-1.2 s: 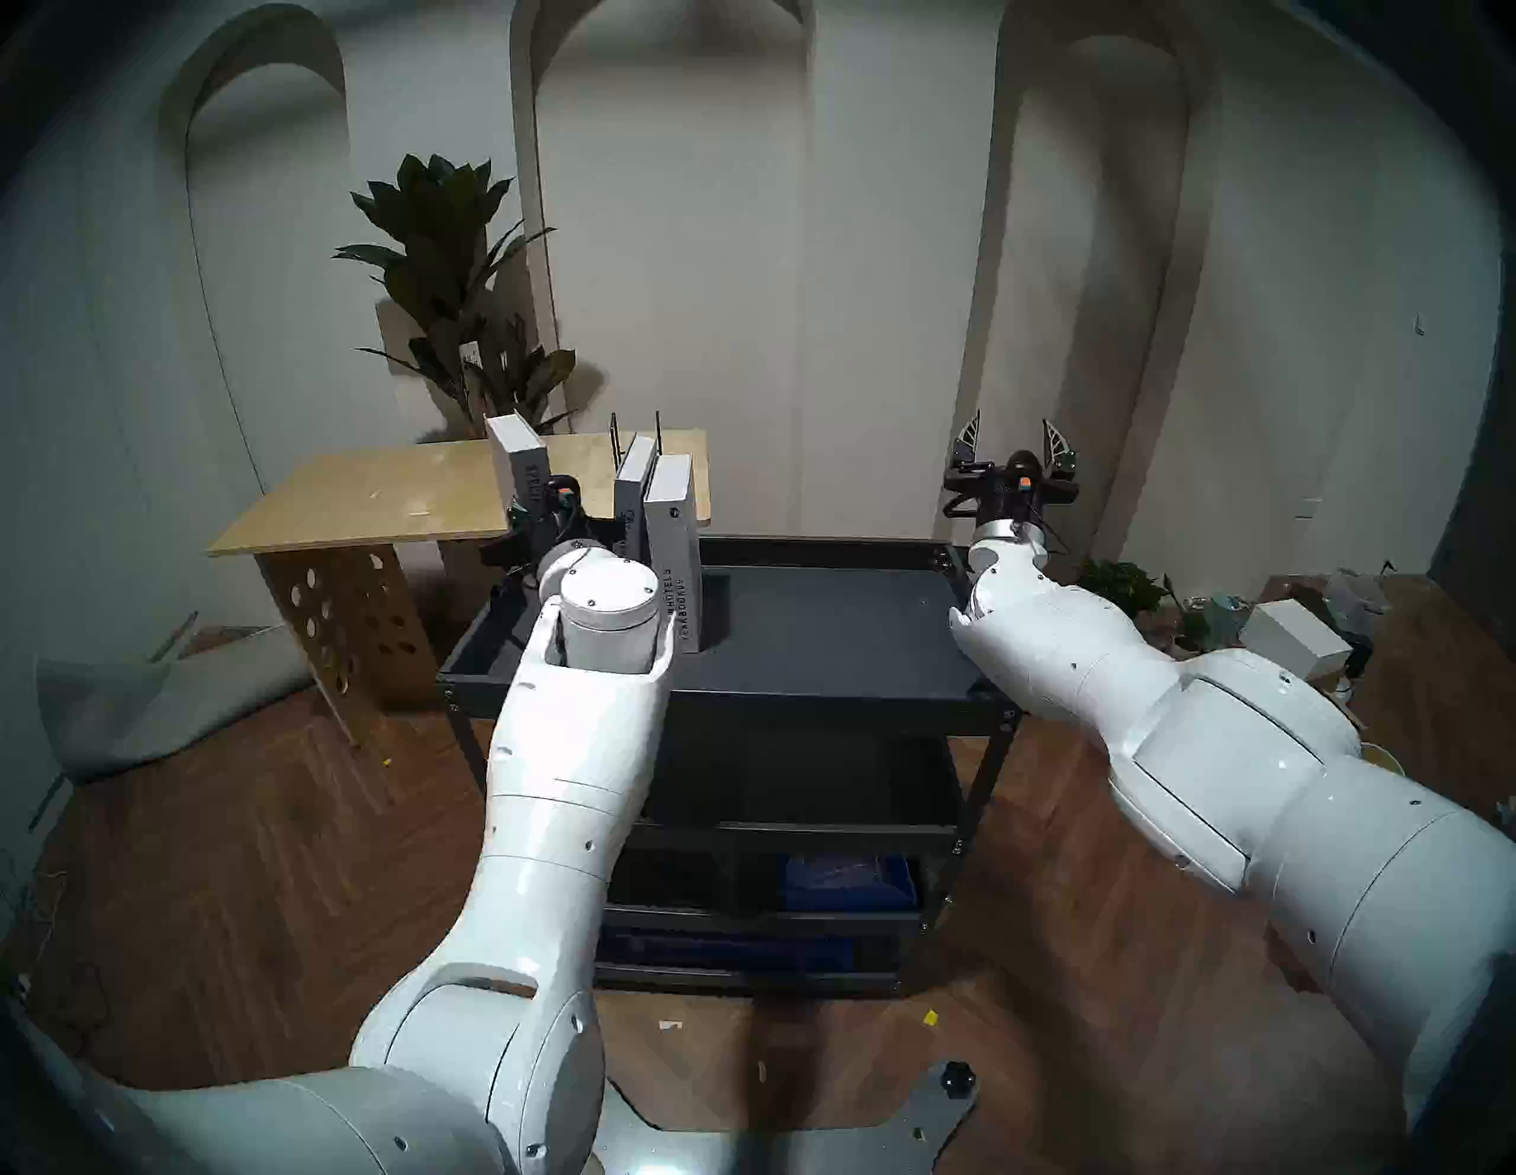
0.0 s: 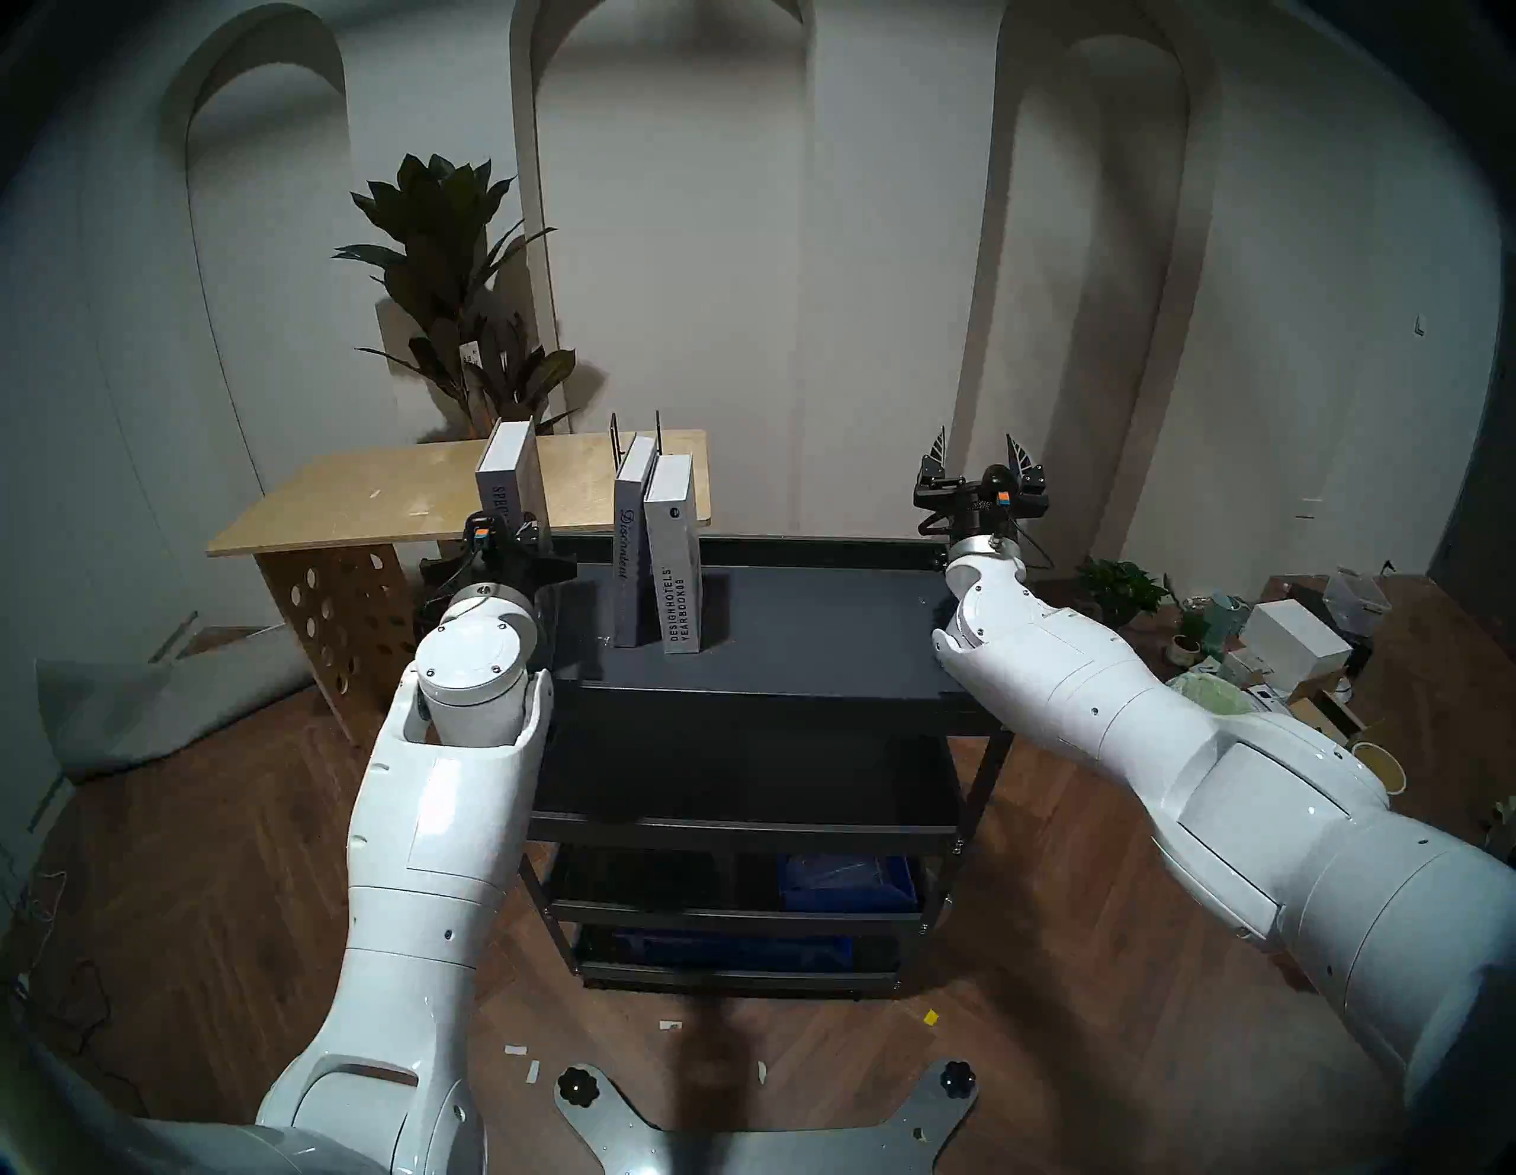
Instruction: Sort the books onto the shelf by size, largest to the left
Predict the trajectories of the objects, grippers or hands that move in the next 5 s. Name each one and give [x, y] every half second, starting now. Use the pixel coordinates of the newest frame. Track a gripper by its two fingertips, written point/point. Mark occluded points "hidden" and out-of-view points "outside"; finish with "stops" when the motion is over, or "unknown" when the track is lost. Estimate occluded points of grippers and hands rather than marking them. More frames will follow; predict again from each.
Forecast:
large gray and white book: [519, 531] [533, 536] [550, 538] stops
robot's left gripper: [489, 515]/[514, 514] [500, 516]/[524, 516] [516, 507]/[539, 508] [514, 504]/[536, 505] [523, 504]/[545, 504] [522, 507]/[557, 509] [502, 504]/[569, 507] [488, 469]/[561, 473] [427, 417]/[512, 423] [389, 461]/[475, 472] [372, 526]/[451, 531]
robot's right gripper: [994, 434]/[932, 429] [990, 446]/[927, 441] [998, 456]/[933, 452] [1008, 468]/[942, 464] [1016, 470]/[950, 466] [1014, 469]/[948, 466] [1016, 467]/[950, 463] [1014, 466]/[948, 464] [1014, 467]/[947, 465] [992, 484]/[930, 478] [964, 473]/[903, 480]

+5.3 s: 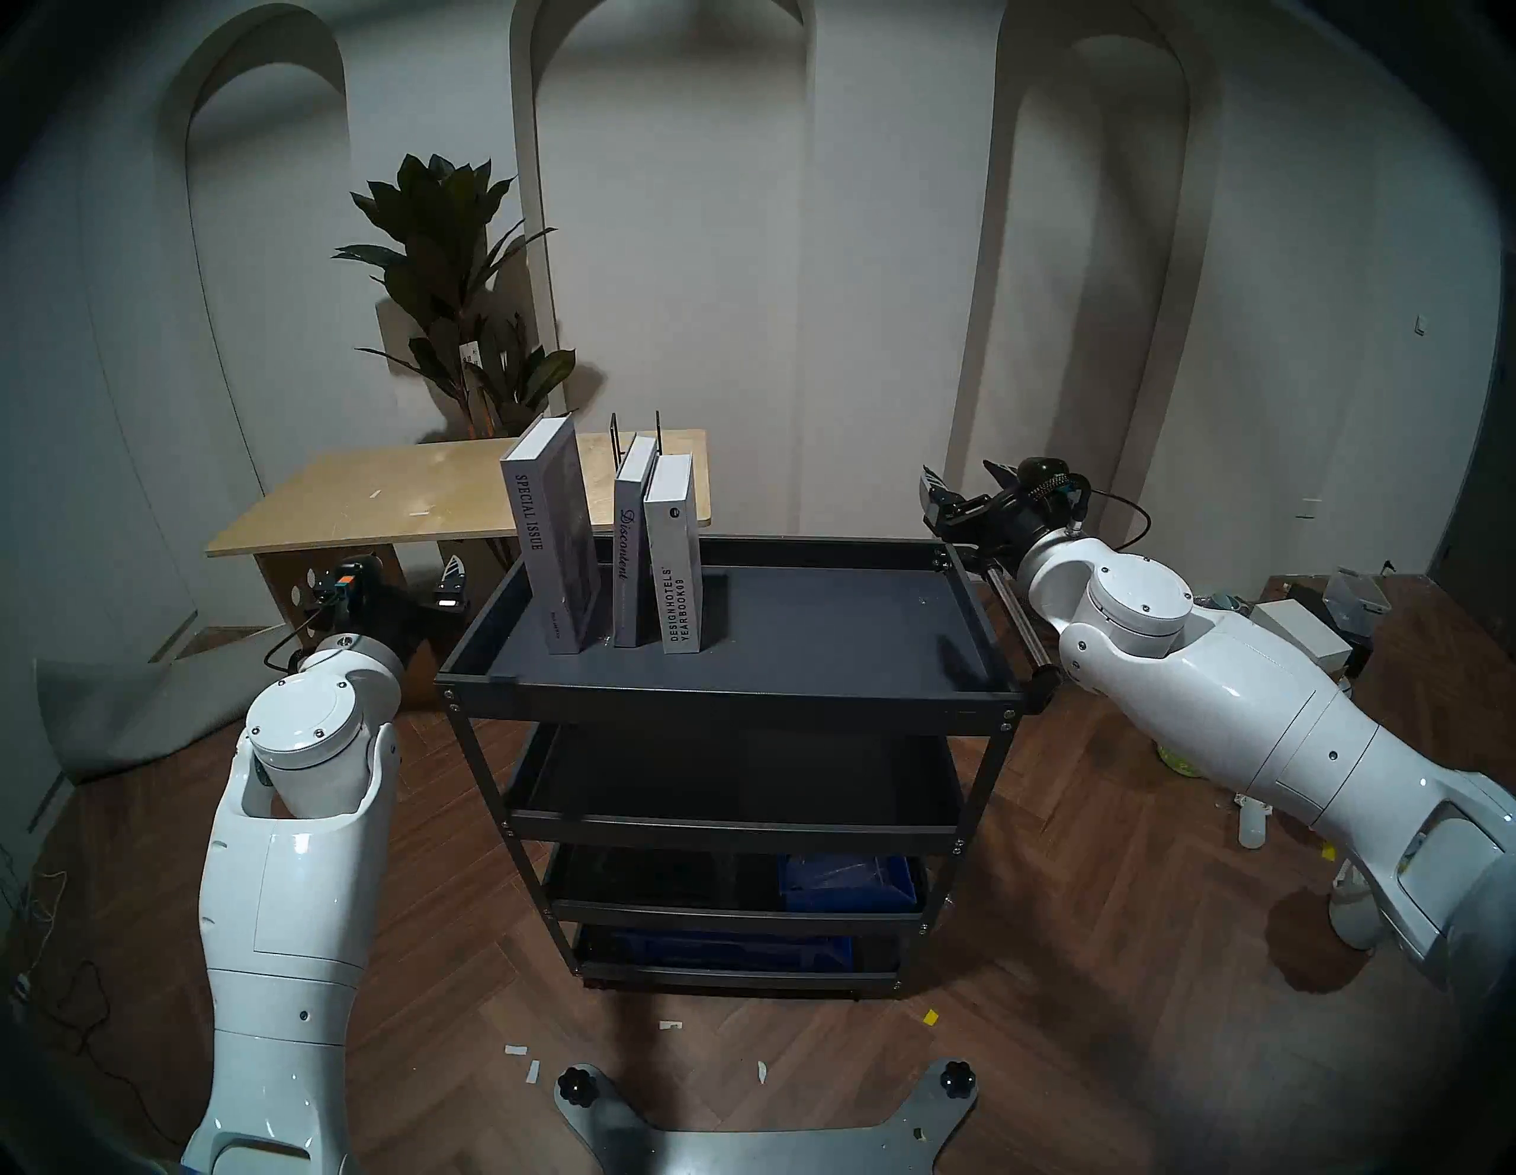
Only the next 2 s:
robot's right gripper: [972, 464]/[913, 473] [970, 501]/[916, 505] stops

